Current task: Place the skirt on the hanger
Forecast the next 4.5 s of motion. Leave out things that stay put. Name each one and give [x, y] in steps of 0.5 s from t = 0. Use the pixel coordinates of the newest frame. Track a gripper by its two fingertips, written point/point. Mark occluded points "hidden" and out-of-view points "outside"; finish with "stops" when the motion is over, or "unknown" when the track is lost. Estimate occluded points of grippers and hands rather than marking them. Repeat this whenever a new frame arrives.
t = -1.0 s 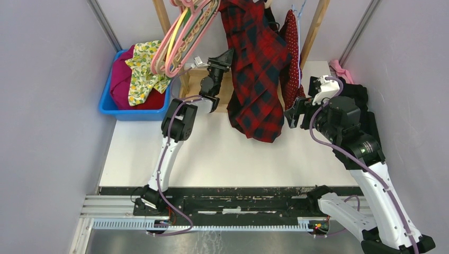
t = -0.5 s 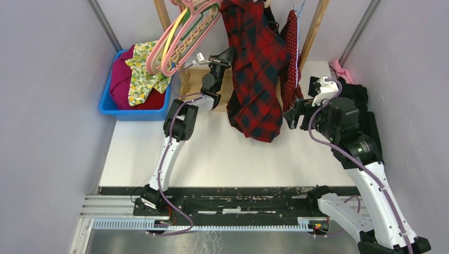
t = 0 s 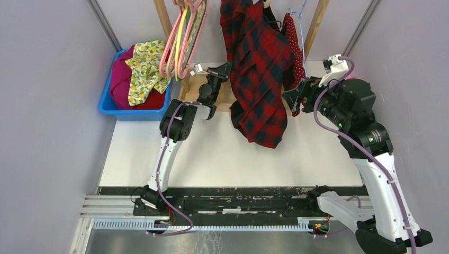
red plaid skirt: [257, 69] [259, 71] [259, 71] [258, 71] [255, 71] [250, 74] stops
blue wire hanger: [300, 34] [302, 29] [301, 29] [300, 28] [299, 28] [297, 26] [295, 30] [294, 40] stops
bunch of pink and yellow hangers: [184, 35] [188, 37] [193, 38] [195, 38] [194, 40] [190, 43] [186, 46] [183, 49] [178, 49] [177, 49]
wooden clothes rack: [239, 52] [239, 52] [239, 52] [238, 53] [234, 56] [233, 59] stops
wooden hanger: [265, 15] [263, 19] [262, 20] [261, 20] [258, 22] [256, 25] stops
robot's left gripper: [231, 61]/[231, 61] [228, 72]/[228, 72] [229, 78]/[229, 78] [227, 82]/[228, 82] [218, 92]/[221, 86] [218, 88]/[222, 81] [219, 94]/[222, 89] [216, 108]/[229, 106] [193, 132]/[210, 129] [188, 136]/[205, 134]
robot's right gripper: [283, 92]/[300, 89] [280, 89]/[297, 86] [280, 87]/[297, 84] [283, 58]/[300, 57] [281, 57]/[296, 57] [278, 56]/[292, 57] [289, 78]/[304, 76] [289, 119]/[308, 119] [291, 139]/[311, 142] [288, 140]/[307, 144]

